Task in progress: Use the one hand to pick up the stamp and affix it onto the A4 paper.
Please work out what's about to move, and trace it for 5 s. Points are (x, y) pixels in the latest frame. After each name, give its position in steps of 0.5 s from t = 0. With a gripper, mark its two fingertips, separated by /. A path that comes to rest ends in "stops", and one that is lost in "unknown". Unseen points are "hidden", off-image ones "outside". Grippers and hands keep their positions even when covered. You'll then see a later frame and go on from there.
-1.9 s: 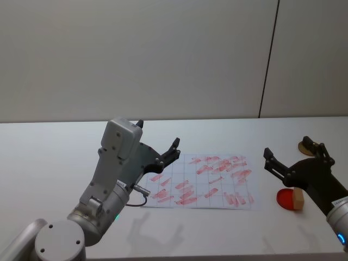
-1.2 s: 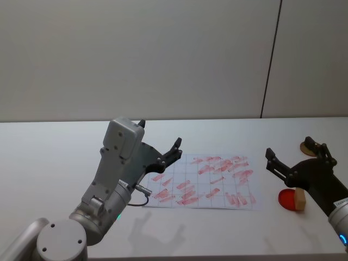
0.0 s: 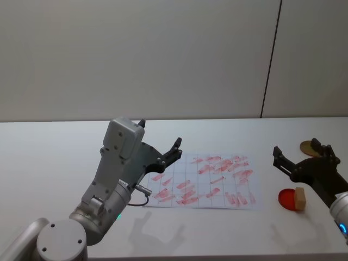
wooden stamp: (300, 199) (300, 199) (300, 199) (300, 199) (300, 199) (300, 199) (300, 199) (299, 193) (296, 192) (291, 197) (286, 185)
robot's right gripper: (274, 150)/(309, 141) (278, 158)/(311, 153) (281, 169)/(314, 168) (282, 180)/(315, 180) (280, 188)/(312, 188) (284, 194)/(307, 194) (293, 196)/(301, 196) (292, 191)/(300, 191) (290, 190)/(297, 190) (284, 197)/(291, 197) (281, 198)/(287, 197)

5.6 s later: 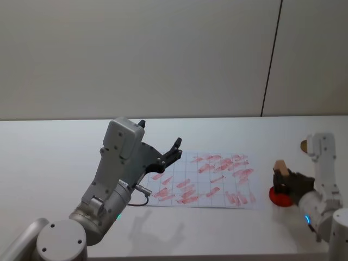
wooden stamp: (281, 171) (261, 170) (249, 185) (245, 191) (243, 191) (245, 184) (253, 159) (269, 154) (281, 167) (286, 184) (286, 190)
robot's right gripper: (273, 169)/(280, 168) (255, 168)/(262, 166) (242, 187)/(249, 185) (239, 192)/(245, 190) (237, 194)/(243, 193) (236, 188)/(243, 187) (241, 156)/(248, 155) (262, 150)/(270, 149) (280, 171)/(287, 170) (282, 187)/(289, 186) (271, 186)/(288, 185)

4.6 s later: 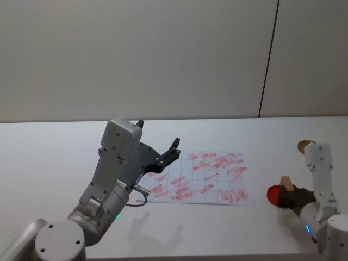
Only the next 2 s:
robot's right gripper: (281, 187)/(288, 187) (270, 186)/(289, 184) (267, 172)/(298, 169) (276, 152)/(310, 147) (281, 143)/(317, 137)

